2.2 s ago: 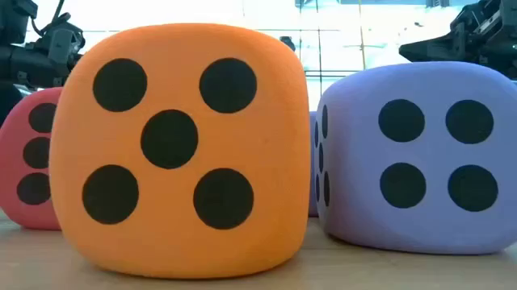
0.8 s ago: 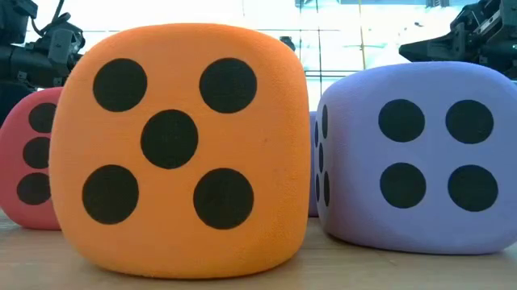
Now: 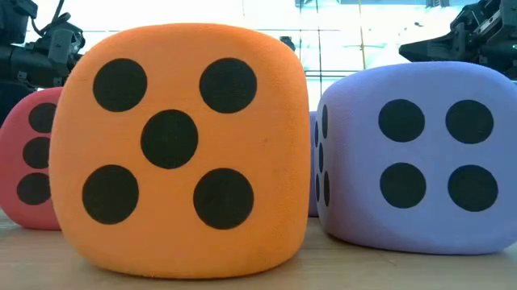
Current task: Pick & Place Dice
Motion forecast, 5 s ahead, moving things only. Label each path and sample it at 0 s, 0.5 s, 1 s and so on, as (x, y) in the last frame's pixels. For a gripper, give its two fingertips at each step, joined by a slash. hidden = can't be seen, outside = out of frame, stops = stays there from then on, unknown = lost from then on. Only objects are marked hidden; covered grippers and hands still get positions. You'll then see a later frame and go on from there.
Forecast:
robot's left gripper: (132, 85)/(131, 82) (132, 85)/(131, 82) (132, 85)/(131, 82) (132, 85)/(131, 82) (132, 84)/(131, 81) (132, 77)/(132, 73) (132, 93)/(130, 90) (130, 74)/(129, 73) (130, 70)/(129, 69) stops
robot's right gripper: (400, 67)/(400, 67) (400, 67)/(400, 67) (400, 67)/(400, 67) (400, 67)/(400, 67) (400, 67)/(400, 67) (400, 64)/(400, 64) (400, 62)/(400, 62) (397, 66)/(397, 66) (392, 78)/(392, 78) (370, 48)/(370, 48) outside/(367, 2)

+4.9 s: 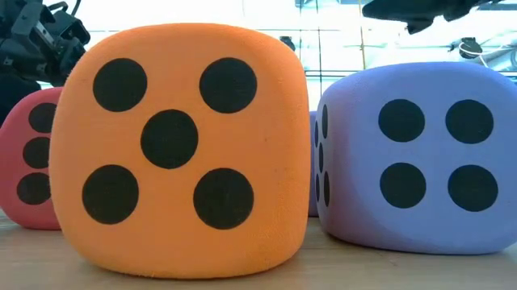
purple foam die: (422, 157) (422, 157) (422, 157) (422, 157) (422, 157) (423, 157) (423, 157) (420, 156) (414, 152) (411, 116) (391, 6)
robot's right gripper: (366, 5)/(366, 5) outside outside outside/(370, 17) outside/(383, 65) (460, 57)/(385, 97) (482, 59)/(392, 104) (504, 147)/(401, 161) (496, 157)/(387, 170) outside/(392, 159) outside

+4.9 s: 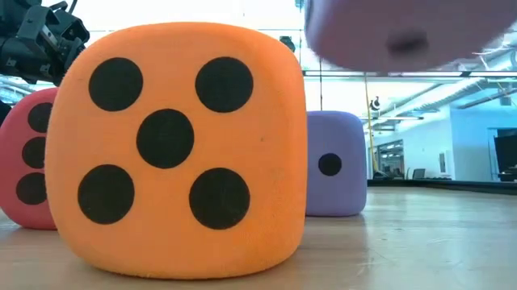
purple foam die: (408, 8) (325, 0) (306, 52) (305, 102) (311, 121) (310, 121) (310, 122) hidden hidden hidden (323, 125)
robot's left gripper: (128, 72)/(127, 71) (130, 73)/(129, 72) (130, 73)/(130, 71) (132, 66)/(131, 65) (158, 62)/(158, 61) (246, 51)/(246, 51) (308, 82)/(309, 82) (305, 115)/(305, 115) (302, 119)/(302, 119) (315, 79)/(315, 79) (306, 121)/(306, 121)
robot's right gripper: outside/(393, 22) outside/(334, 5) (302, 49)/(298, 60) (313, 110)/(306, 116) (314, 122)/(312, 127) (317, 125)/(315, 128) (317, 125)/(315, 128) (318, 127)/(315, 129) (317, 125)/(313, 126) (316, 132)/(311, 132) (311, 125)/(306, 126)

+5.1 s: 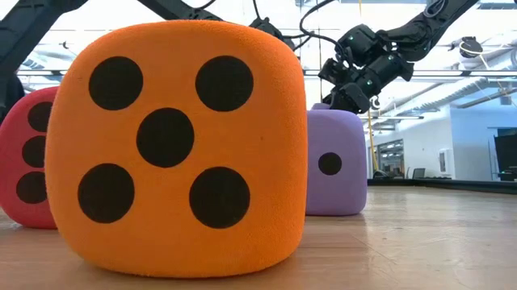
robot's left gripper: (306, 122)/(306, 122) (308, 91)/(308, 91) (311, 81)/(311, 81) (309, 117)/(309, 117) (301, 118)/(301, 118) (244, 43)/(244, 43) (169, 46)/(169, 46) (147, 43)/(147, 43) (128, 49)/(128, 49) (128, 55)/(128, 55) (134, 36)/(134, 36)
robot's right gripper: (311, 125)/(306, 126) (308, 122)/(304, 124) (297, 122)/(293, 123) (297, 120)/(291, 121) (297, 120)/(296, 121) (328, 84)/(321, 95) (355, 70)/(349, 80) (364, 99)/(363, 100) (368, 73)/(368, 74) (373, 58)/(373, 58) (378, 44)/(377, 45)

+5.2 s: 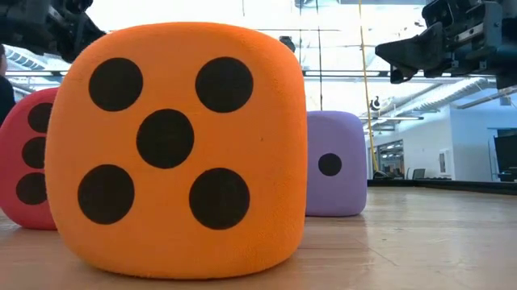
purple foam die: (318, 164) (318, 164) (318, 164) (318, 164) (318, 164) (318, 164) (318, 164) (318, 164) (324, 164) (332, 164) (339, 164)
robot's right gripper: (378, 44)/(377, 45) (375, 51)/(375, 52) (371, 53)/(367, 58) outside/(362, 9) outside (314, 27)/(299, 51) (341, 10)/(325, 67) (328, 75)/(320, 107) (326, 117)/(325, 136) (353, 146)/(332, 158) (368, 169)/(333, 173)

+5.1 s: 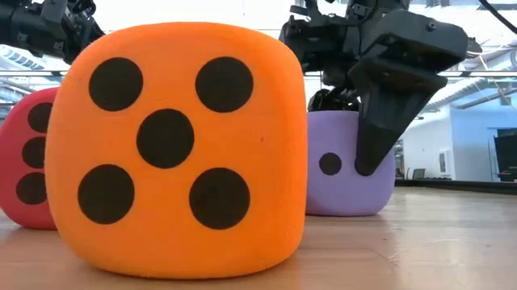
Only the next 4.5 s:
purple foam die: (341, 164) (315, 69) (311, 85) (313, 120) (314, 146) (315, 149) (315, 159) (314, 163) stops
robot's right gripper: (366, 169)/(331, 173) (329, 63)/(311, 80) (315, 90)/(318, 88) (326, 140)/(323, 134) (323, 148)/(316, 143) (317, 146)/(311, 142) (317, 146)/(311, 141) (309, 126)/(307, 118) (303, 111)/(303, 111) (324, 145)/(324, 145)

